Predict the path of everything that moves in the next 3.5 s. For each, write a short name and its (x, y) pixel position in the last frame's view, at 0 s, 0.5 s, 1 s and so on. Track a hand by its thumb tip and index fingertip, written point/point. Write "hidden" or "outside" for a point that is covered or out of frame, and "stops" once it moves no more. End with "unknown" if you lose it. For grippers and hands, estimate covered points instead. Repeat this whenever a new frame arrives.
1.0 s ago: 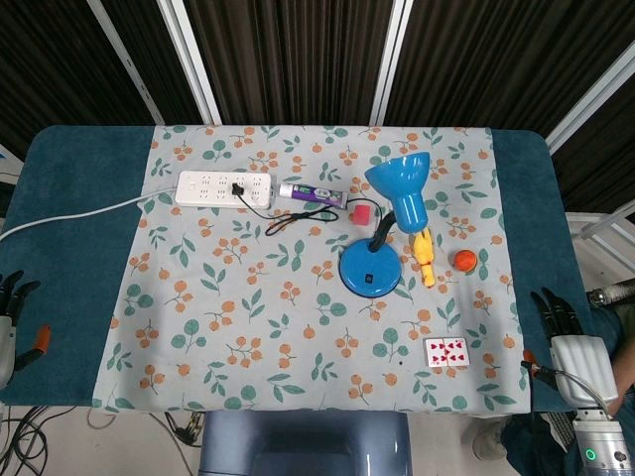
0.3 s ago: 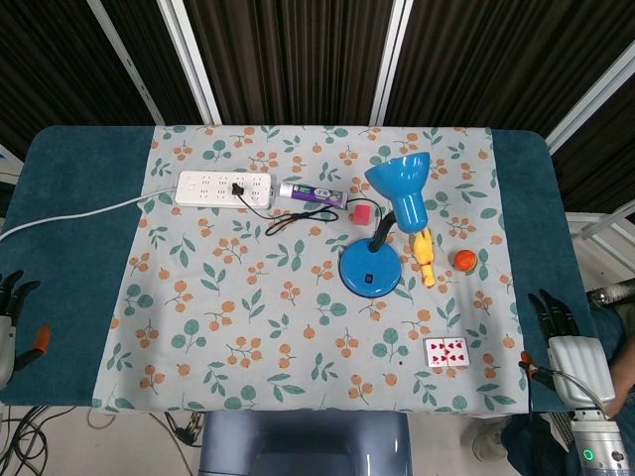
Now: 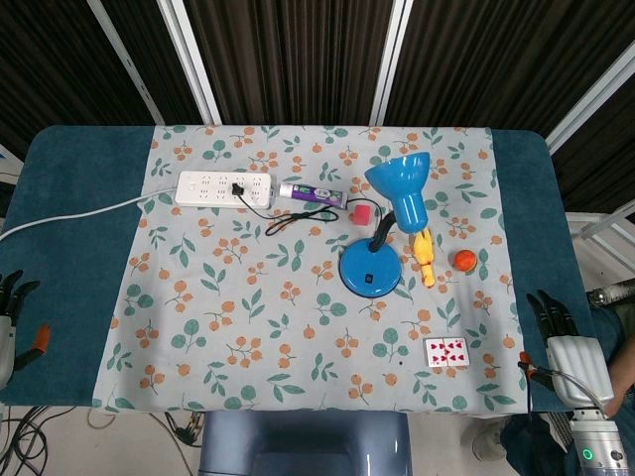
right robot hand: (523, 352)/(527, 295) (502, 347)/(498, 296) (429, 340)/(407, 293) (394, 326)/(368, 281) (390, 317)/(367, 278) (389, 318)/(367, 277) (393, 313)/(374, 271) (403, 309)/(385, 265)

